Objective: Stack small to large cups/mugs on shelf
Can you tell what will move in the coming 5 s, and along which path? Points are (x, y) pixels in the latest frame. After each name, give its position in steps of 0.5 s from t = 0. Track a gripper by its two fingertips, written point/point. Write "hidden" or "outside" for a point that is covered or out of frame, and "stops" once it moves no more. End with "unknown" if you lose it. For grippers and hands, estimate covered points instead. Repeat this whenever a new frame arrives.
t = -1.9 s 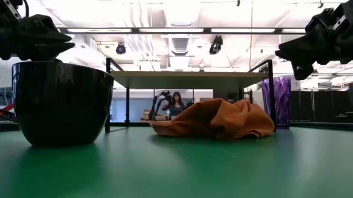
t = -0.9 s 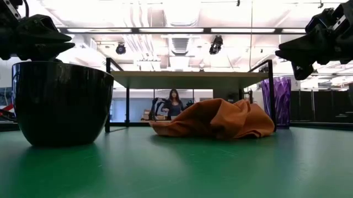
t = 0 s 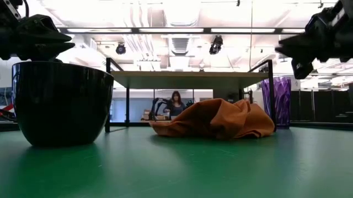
robot's left gripper: (71, 51)/(69, 48) (89, 35)/(88, 32) (86, 23)/(86, 20) (86, 22)/(86, 19) (87, 24)/(86, 21) (88, 25)/(88, 22) (90, 29)/(90, 26) stops
robot's right gripper: (279, 38)/(276, 43) outside outside outside outside (268, 21)/(272, 23) (277, 66)/(280, 66) (280, 56)/(284, 56) (282, 63)/(286, 63) (283, 75)/(286, 75) (283, 80)/(287, 80)

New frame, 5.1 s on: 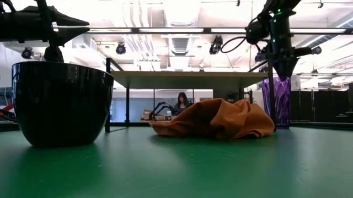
purple translucent tumbler: (276, 103) (275, 103) (288, 93) (281, 71) (260, 52) (234, 36) (227, 41) (228, 40) (233, 42) (239, 44) (242, 46)
robot's left gripper: (90, 31)/(90, 28) (90, 31)/(90, 28) (90, 32)/(90, 29) (90, 33)/(90, 31) (90, 33)/(90, 31) (88, 8)/(88, 6) outside outside outside (118, 5)/(118, 5) (126, 5)/(126, 4)
robot's right gripper: (282, 83)/(286, 82) (283, 87)/(285, 87) (293, 78)/(293, 78) (279, 46)/(279, 46) (269, 35)/(269, 35) (247, 24)/(247, 24) (236, 29)/(236, 29) (238, 28)/(238, 28) (249, 30)/(249, 30) (253, 34)/(253, 34) (249, 37)/(251, 38)

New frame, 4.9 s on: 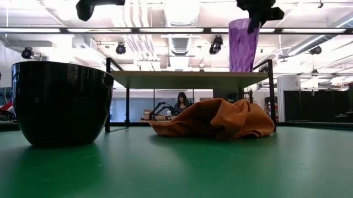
robot's left gripper: (125, 3)/(125, 3) (126, 7)/(126, 6) (118, 7)/(118, 7) (114, 19)/(114, 18) (104, 18)/(104, 17) (81, 35)/(82, 35) (84, 34)/(90, 34) (88, 66)/(93, 65) (83, 85)/(88, 85) (86, 87)/(91, 88) (83, 96)/(88, 97)
robot's right gripper: (251, 35)/(252, 36) (243, 29)/(247, 32) (242, 14)/(246, 18) (265, 7)/(269, 11) (287, 24)/(291, 27) (288, 25)/(293, 28) (288, 23)/(297, 28) (292, 18)/(302, 24) (290, 20)/(300, 25) stops

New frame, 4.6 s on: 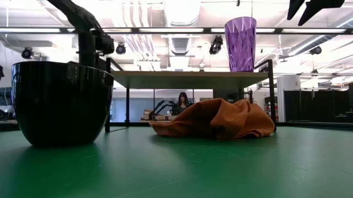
teal cup: hidden hidden hidden (118, 47) (158, 26) (171, 34) (184, 42) (195, 49) (197, 46) stops
robot's left gripper: (85, 90)/(90, 91) (83, 96)/(87, 97) (87, 84)/(87, 84) (108, 33)/(108, 33) (156, 19)/(156, 19) (174, 33)/(174, 33) (182, 39)/(182, 39) (185, 46)/(185, 46) (187, 43)/(187, 43) (189, 42)/(189, 42) (187, 38)/(187, 38)
robot's right gripper: (289, 21)/(299, 26) (289, 21)/(299, 26) (289, 21)/(298, 26) (285, 23)/(294, 27) (280, 29)/(289, 32) (263, 13)/(271, 19) (248, 5)/(251, 11) (255, 0)/(257, 4) outside outside outside

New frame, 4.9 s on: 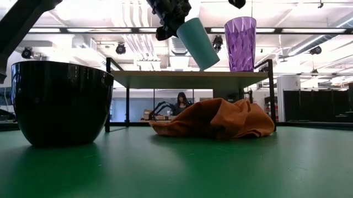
teal cup: (198, 44) (196, 38) (198, 38) (197, 40) (196, 43) (194, 46) (196, 50) (205, 51) stops
robot's left gripper: (187, 40)/(187, 40) (186, 35)/(186, 35) (187, 35)/(187, 35) (187, 36)/(187, 36) (189, 36)/(189, 36) (189, 43)/(191, 39) (191, 42)/(194, 38) (191, 40)/(194, 37) (172, 43)/(175, 40) (158, 37)/(160, 34) (137, 37)/(140, 33)
robot's right gripper: outside (205, 17)/(205, 17) (205, 20)/(205, 20) (205, 25)/(205, 25) (203, 29)/(203, 29) (201, 29)/(201, 29) (204, 30)/(204, 30) (215, 27)/(215, 27) (218, 24)/(218, 24) (222, 13)/(222, 13) outside/(242, 2)

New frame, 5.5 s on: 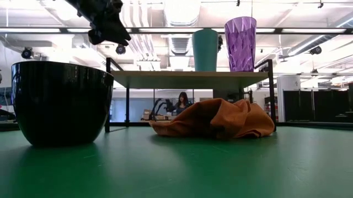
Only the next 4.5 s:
blue mug: hidden hidden hidden hidden hidden hidden (229, 10) (192, 10) (164, 25) (163, 38)
robot's left gripper: (127, 43)/(130, 39) (125, 48)/(126, 44) (130, 41)/(132, 35) (134, 35)/(136, 28) (134, 37)/(136, 30) (131, 43)/(134, 37) (113, 53)/(116, 49) (102, 55)/(106, 51) (118, 20)/(121, 14) (135, 34)/(137, 29)
robot's right gripper: outside outside outside outside outside outside (285, 25)/(285, 25) (194, 2)/(195, 2) (169, 26)/(170, 27) (177, 36)/(177, 37)

